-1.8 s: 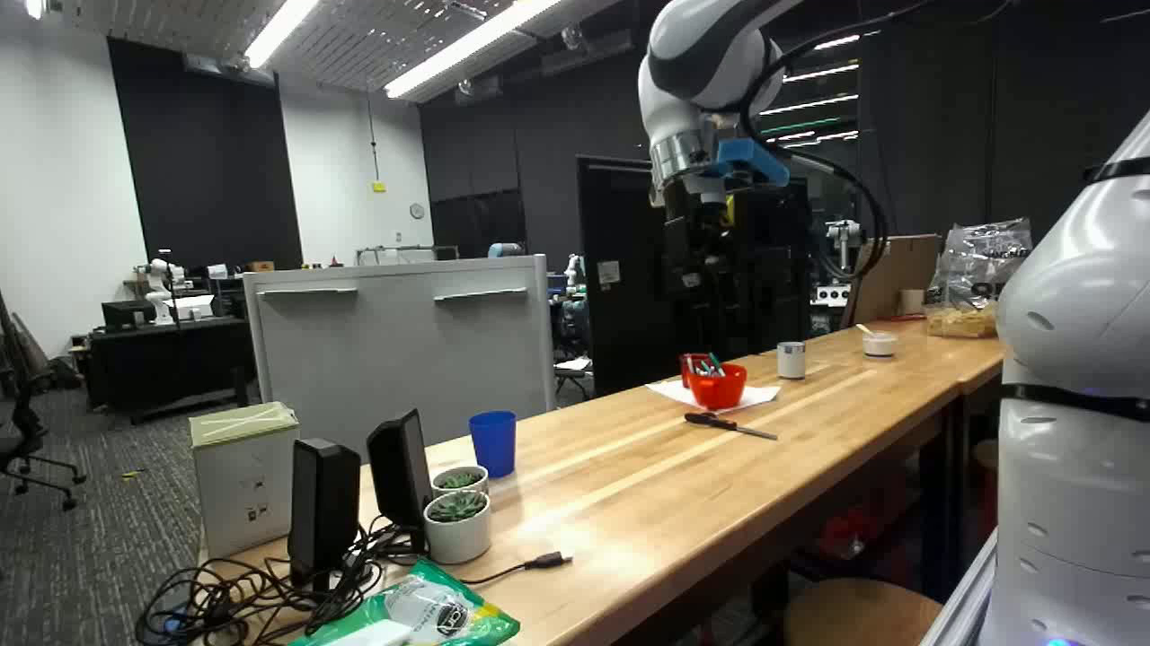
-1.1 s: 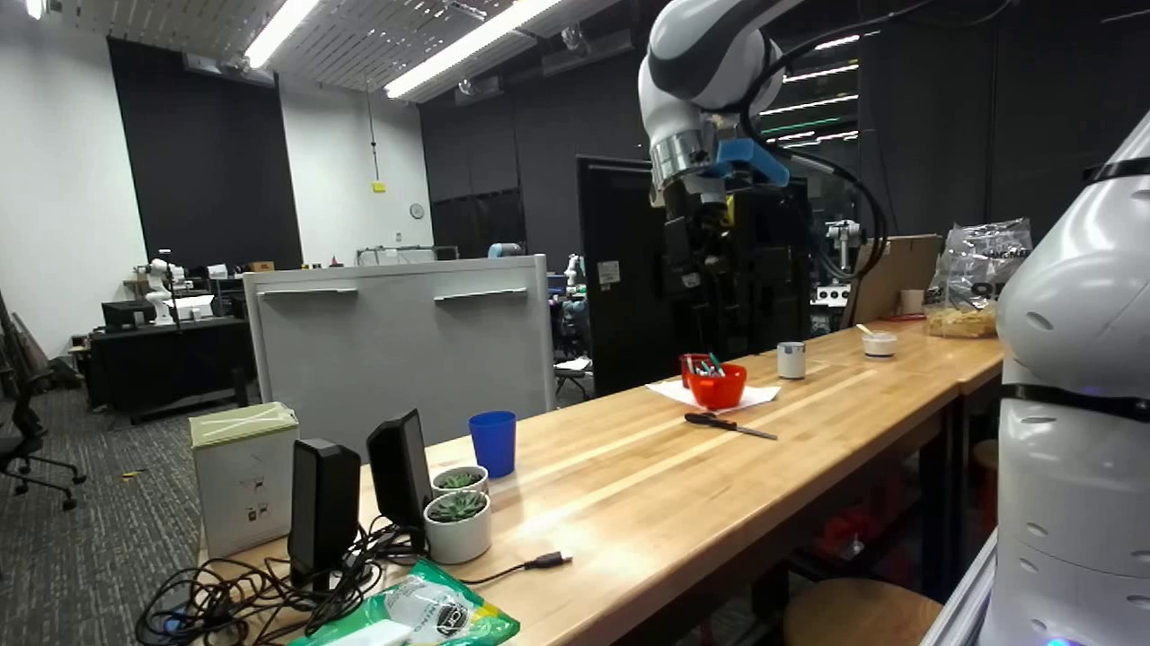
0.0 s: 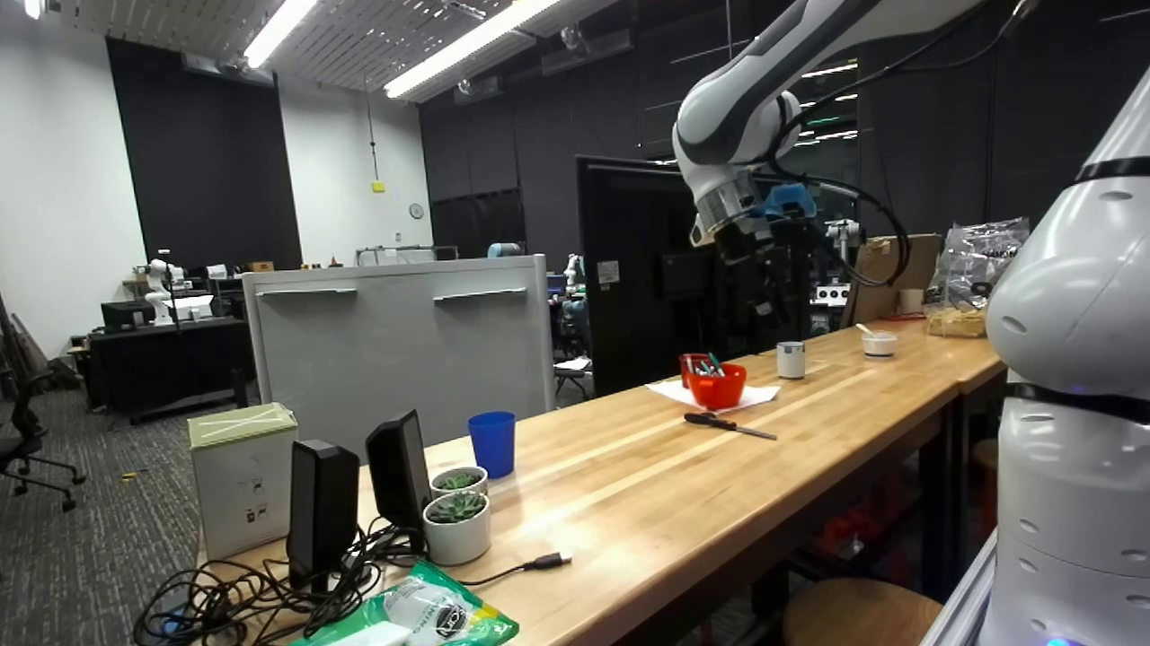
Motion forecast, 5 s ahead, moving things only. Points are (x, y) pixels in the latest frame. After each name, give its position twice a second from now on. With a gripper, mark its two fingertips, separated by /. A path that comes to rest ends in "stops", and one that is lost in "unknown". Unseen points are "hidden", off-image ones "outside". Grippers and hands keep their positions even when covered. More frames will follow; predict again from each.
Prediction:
gripper: (786, 329)/(776, 333) (785, 330)/(774, 334) (756, 349)/(728, 352) (736, 357)/(704, 364) (735, 359)/(703, 366) (735, 365)/(703, 373) (733, 378)/(702, 388) (731, 390)/(701, 400) (728, 397)/(698, 407) (726, 402)/(697, 413) (721, 406)/(694, 417)

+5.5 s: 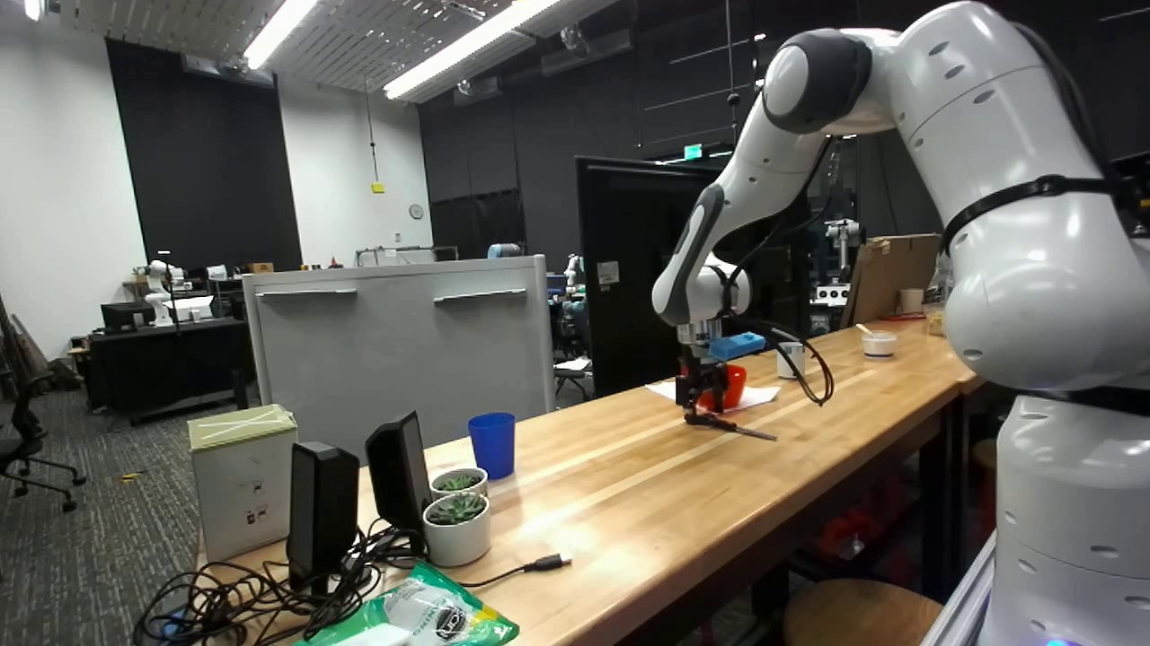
black-handled scissors: (726, 425) (726, 425) (726, 425) (726, 425) (726, 426) (721, 424) (713, 420) (683, 409) (644, 412) (617, 425) (598, 439)
gripper: (718, 413)/(694, 425) (715, 418)/(692, 430) (723, 415)/(700, 427) (738, 418)/(714, 429) (740, 424)/(720, 434) (732, 428)/(725, 431) (728, 426)/(722, 429) (690, 409)/(685, 412) (649, 415)/(643, 418) (622, 429)/(615, 432) (604, 441)/(597, 444)

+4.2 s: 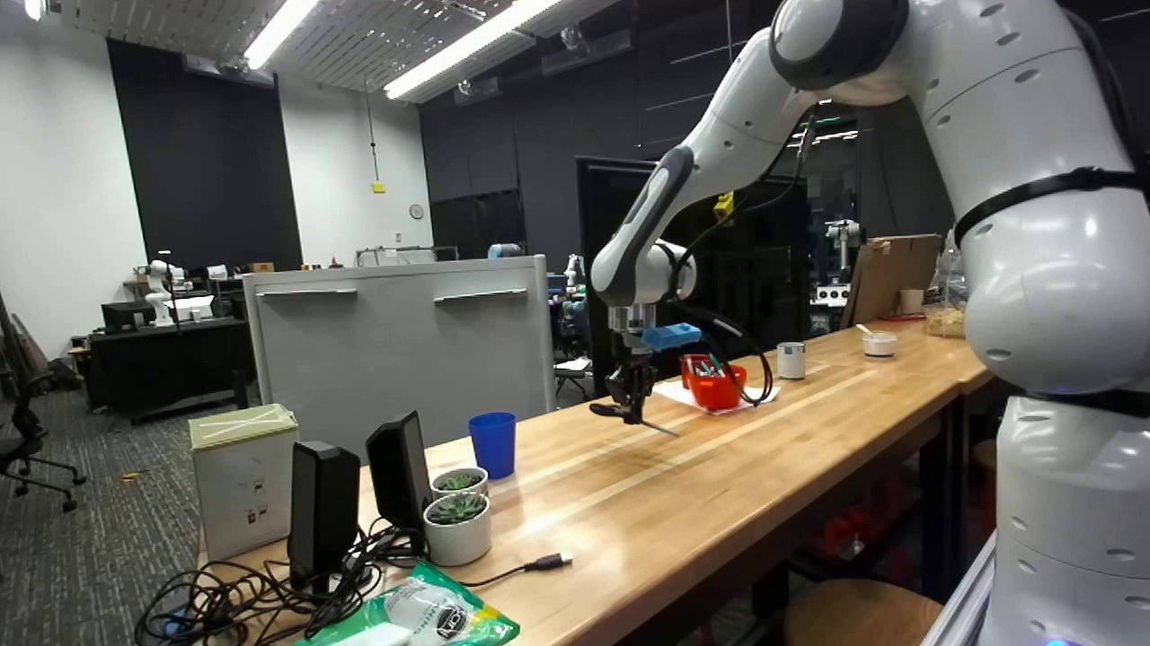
black-handled scissors: (629, 416) (610, 431) (592, 445) stops
gripper: (636, 421)/(630, 424) (614, 434)/(607, 437) (601, 447)/(593, 451) (597, 451)/(585, 457) (610, 436)/(582, 449) (634, 409)/(603, 424) (649, 401)/(618, 416) (648, 406)/(618, 421) (635, 426)/(605, 442) (622, 441)/(594, 457) (609, 456)/(599, 463)

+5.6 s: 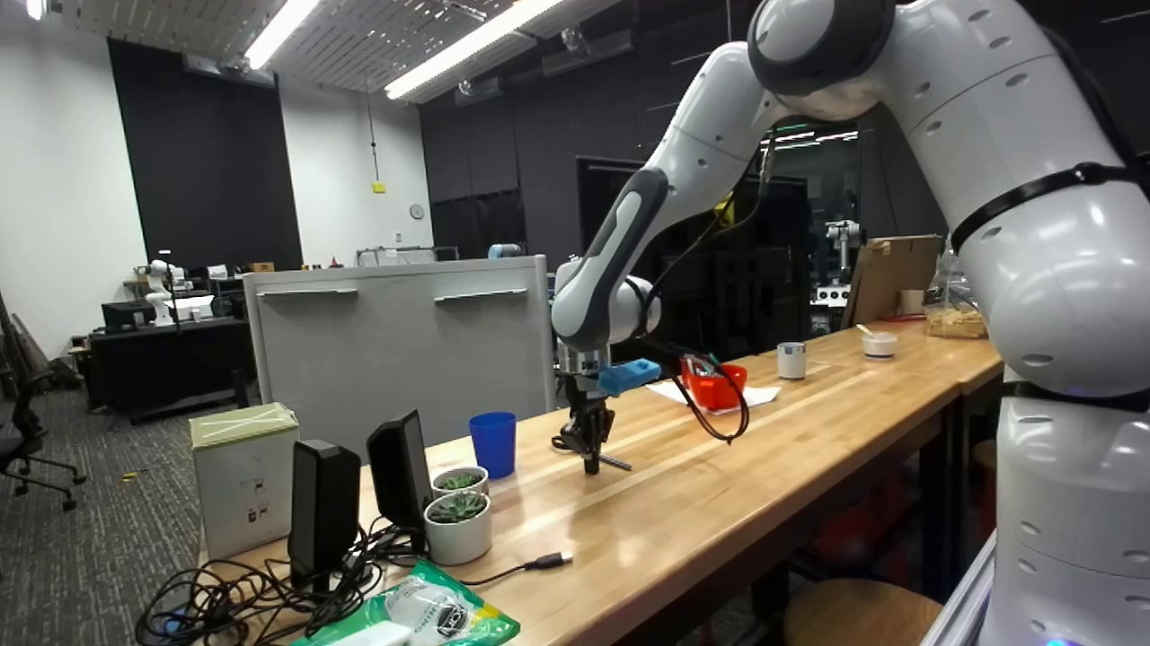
gripper: (592, 472)/(592, 472) (585, 470)/(585, 470) (586, 470)/(585, 470) (588, 469)/(588, 469) (600, 468)/(600, 468) (613, 467)/(613, 467) (622, 465)/(621, 465) (623, 463)/(623, 463) stops

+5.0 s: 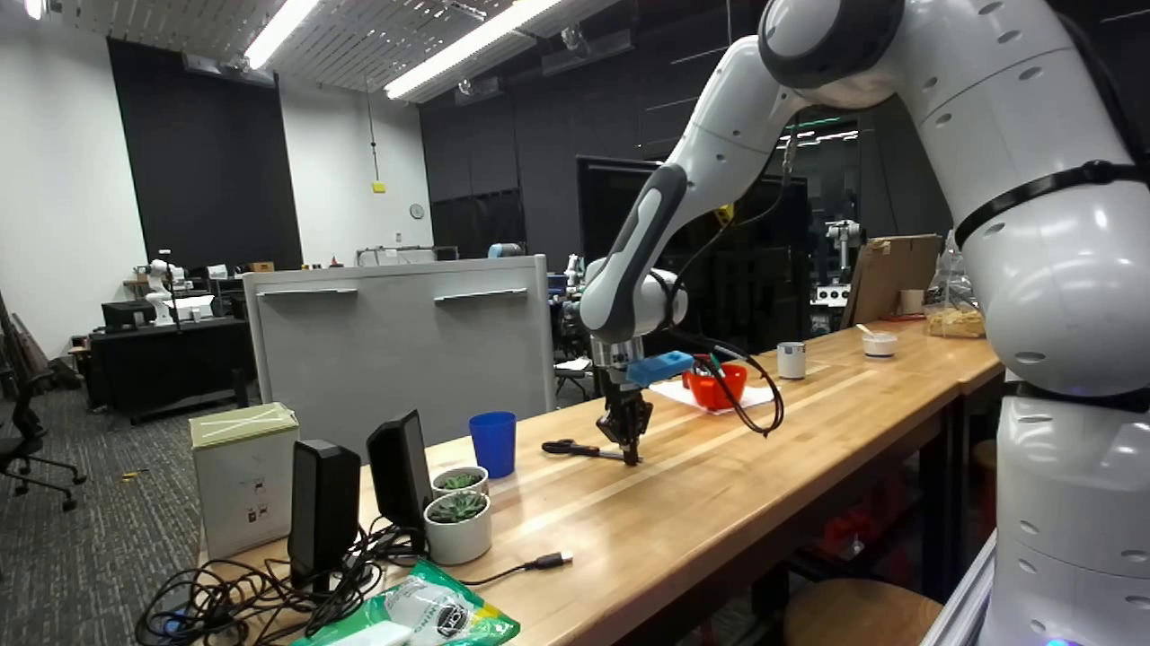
gripper: (631, 463)/(631, 463) (633, 462)/(633, 463) (635, 461)/(623, 468) (615, 472)/(609, 477) (615, 473)/(615, 473) (624, 466)/(624, 466) (630, 463)/(629, 463) stops

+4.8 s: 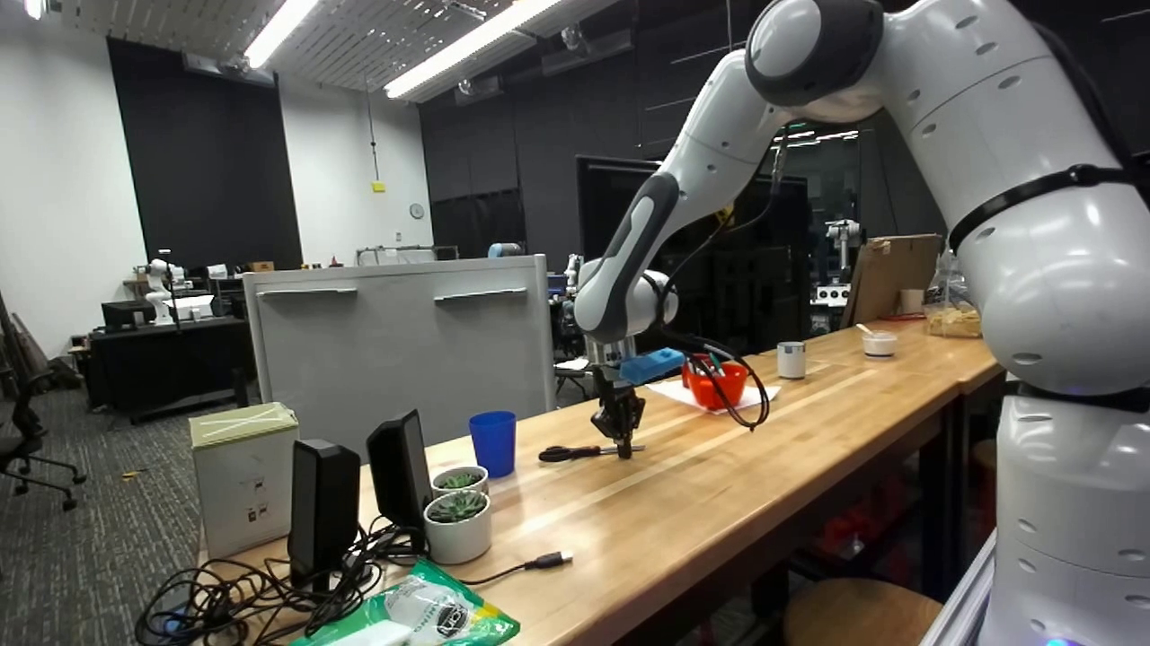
gripper: (625, 457)/(625, 457) (626, 455)/(626, 455) (631, 451)/(630, 452) (633, 449)/(633, 450) (632, 448)/(631, 448) (629, 445)/(629, 445) (625, 442)/(624, 442) (620, 441)/(620, 441) (613, 441)/(612, 441) (604, 440)/(604, 440) (597, 439)/(596, 439)

